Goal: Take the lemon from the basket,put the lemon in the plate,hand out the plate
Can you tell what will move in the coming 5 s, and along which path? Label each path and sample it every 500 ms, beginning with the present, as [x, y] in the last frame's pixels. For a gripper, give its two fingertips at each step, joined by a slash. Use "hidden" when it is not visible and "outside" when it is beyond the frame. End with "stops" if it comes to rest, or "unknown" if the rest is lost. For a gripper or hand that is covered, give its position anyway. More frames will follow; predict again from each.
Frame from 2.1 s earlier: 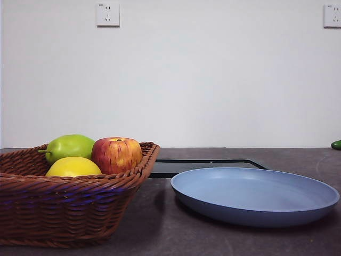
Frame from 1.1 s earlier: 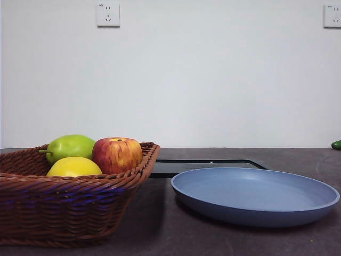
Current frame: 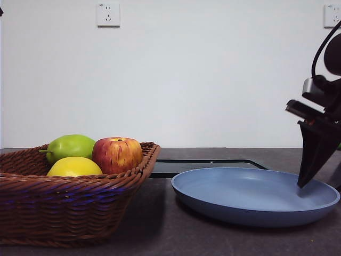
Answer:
yellow lemon: [74, 177] [74, 177] [74, 177] [73, 176] [88, 149] [187, 29] [218, 103] [226, 114] [223, 114] [215, 127] [212, 152]
blue plate: [255, 197] [255, 174] [260, 128] [260, 125] [259, 126] [251, 131] [230, 132] [234, 132] [232, 126] [223, 135] [220, 159]
left gripper: outside outside [9, 71]/[45, 52] [43, 174]/[97, 154] [66, 169]/[114, 154] [176, 52]/[213, 20] [194, 117]/[248, 103] [199, 102]/[255, 71] [196, 46]/[251, 8] [187, 32]/[241, 0] [190, 30]/[244, 0]
right gripper: [300, 187]/[335, 192] [313, 169]/[320, 175] [320, 125]/[326, 131] [319, 122]/[326, 128] [319, 123]/[325, 129] [312, 126]/[318, 132] [294, 126]/[300, 131] [296, 125]/[301, 130] [285, 121]/[290, 125] [267, 130]/[271, 134] [260, 155]/[264, 158]

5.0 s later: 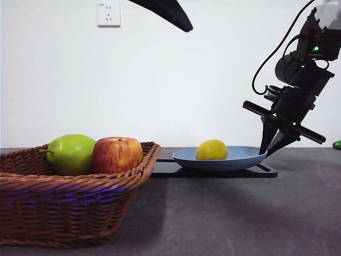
left gripper: [190, 30]/[244, 0] [187, 32]/[241, 0] [191, 26]/[226, 6] [153, 23]/[184, 5] [67, 37]/[100, 15] [0, 48]/[21, 27] [0, 37]/[12, 16] outside outside outside outside
right gripper: [260, 155]/[264, 158] [255, 154]/[267, 161] [263, 115]/[276, 121] outside outside [301, 0]/[313, 2] outside outside outside outside outside

